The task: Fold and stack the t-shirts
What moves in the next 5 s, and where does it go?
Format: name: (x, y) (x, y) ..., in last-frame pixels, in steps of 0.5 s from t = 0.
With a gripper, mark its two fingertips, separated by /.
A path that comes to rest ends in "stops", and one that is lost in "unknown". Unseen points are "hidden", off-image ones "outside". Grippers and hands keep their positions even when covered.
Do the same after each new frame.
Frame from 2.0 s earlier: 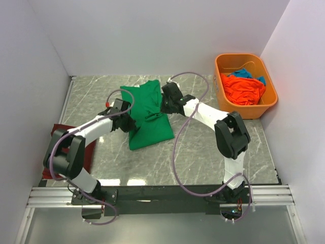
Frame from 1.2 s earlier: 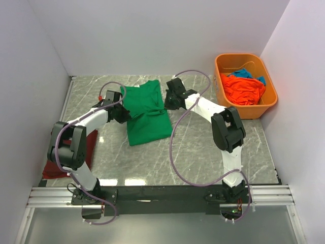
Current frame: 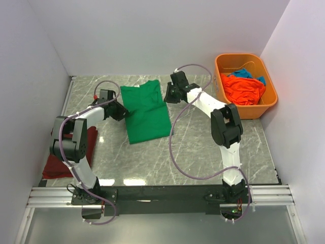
green t-shirt: (146, 112) (146, 112) (146, 112) (148, 114) (152, 127) (155, 143) (155, 143) (156, 142) stops
robot's left gripper: (125, 116)/(128, 112) (131, 109)/(131, 109) (138, 115)/(138, 115) (139, 115)/(139, 115) (145, 131)/(145, 131) (144, 145)/(144, 145) (144, 140)/(144, 140) (142, 139)/(142, 139) (137, 136)/(137, 136) (135, 134)/(136, 133) (131, 157)/(134, 156)
robot's right gripper: (165, 101)/(167, 102) (162, 104)/(165, 105) (154, 108)/(157, 109) (157, 112)/(162, 113) (163, 130)/(169, 130) (170, 148)/(176, 148) (163, 137)/(169, 137) (165, 139)/(170, 139) (170, 134)/(175, 135) (171, 129)/(176, 129) (167, 153)/(171, 153)

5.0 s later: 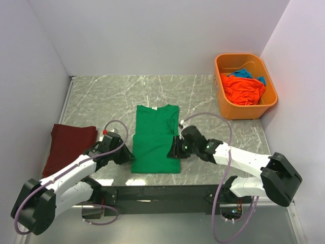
green t-shirt: (156, 140) (157, 141) (157, 141) (157, 141) (157, 141) (157, 142) (157, 142) (157, 139) (156, 136) (156, 131) (153, 124)
robot's left gripper: (132, 159)/(134, 157) (133, 168)/(135, 167) (130, 172)/(134, 169) (132, 176)/(136, 174) (132, 174)/(137, 171) (134, 174)/(137, 171) (137, 174)/(137, 174) (138, 179)/(138, 179) (139, 153)/(139, 153) (138, 129)/(138, 129) (131, 115)/(131, 115)
robot's right gripper: (168, 156)/(171, 156) (175, 170)/(179, 170) (181, 170)/(186, 171) (179, 175)/(184, 176) (178, 174)/(182, 175) (178, 174)/(182, 175) (182, 174)/(182, 174) (185, 174)/(185, 174) (182, 152)/(182, 152) (175, 122)/(175, 122) (168, 106)/(168, 106)

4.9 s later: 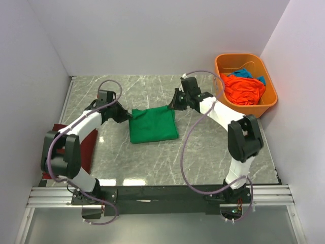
green t-shirt: (153, 125) (152, 118) (151, 114) (153, 113) (154, 112) (155, 112) (157, 114) (162, 118) (164, 120) stops
robot's left gripper: (132, 116)/(132, 116) (131, 102)/(131, 102) (135, 99)/(135, 99) (137, 95)/(137, 95) (139, 96)/(144, 89) (134, 101)/(135, 100) (138, 113)/(139, 113) (142, 128)/(143, 127) (144, 108)/(144, 108) (139, 109)/(140, 109) (139, 107)/(140, 106)
robot's right gripper: (169, 107)/(169, 107) (170, 99)/(170, 99) (172, 100)/(172, 100) (175, 98)/(175, 98) (183, 104)/(185, 106) (176, 112)/(183, 114) (174, 117)/(181, 119) (182, 119)/(182, 120) (180, 115)/(184, 116) (178, 108)/(182, 110) (182, 114)/(184, 114)

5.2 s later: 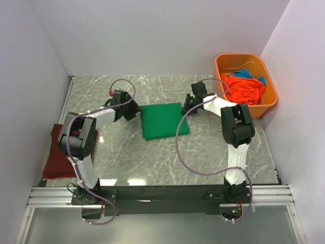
green t-shirt: (164, 120) (164, 120) (165, 120) (145, 119) (117, 117) (95, 115) (80, 114) (76, 114) (71, 116) (71, 121) (72, 130)
robot's left gripper: (136, 115)/(142, 110) (139, 122)/(146, 117) (149, 118)/(152, 115) (143, 118)/(143, 118) (102, 110)/(102, 110) (74, 107)/(74, 107) (66, 101)/(66, 101) (61, 100)/(61, 100) (57, 105)/(57, 105) (56, 111)/(56, 111) (55, 126)/(55, 126)
robot's right gripper: (182, 113)/(184, 114) (182, 113)/(183, 114) (182, 113)/(184, 114) (182, 108)/(186, 109) (182, 106)/(185, 107) (176, 110)/(179, 111) (176, 111)/(180, 112) (178, 112)/(181, 113) (177, 115)/(181, 115) (175, 115)/(179, 116) (174, 120)/(178, 121)

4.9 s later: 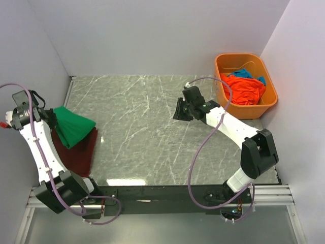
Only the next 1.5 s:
green t-shirt: (72, 127) (72, 141) (70, 145) (68, 146)
robot's left gripper: (55, 121)/(55, 121) (56, 157)/(55, 137) (69, 134)/(75, 115) (131, 130)/(145, 121)
robot's right gripper: (174, 118)/(178, 119) (169, 128)/(173, 128) (172, 128)/(176, 128) (180, 126)/(184, 127)

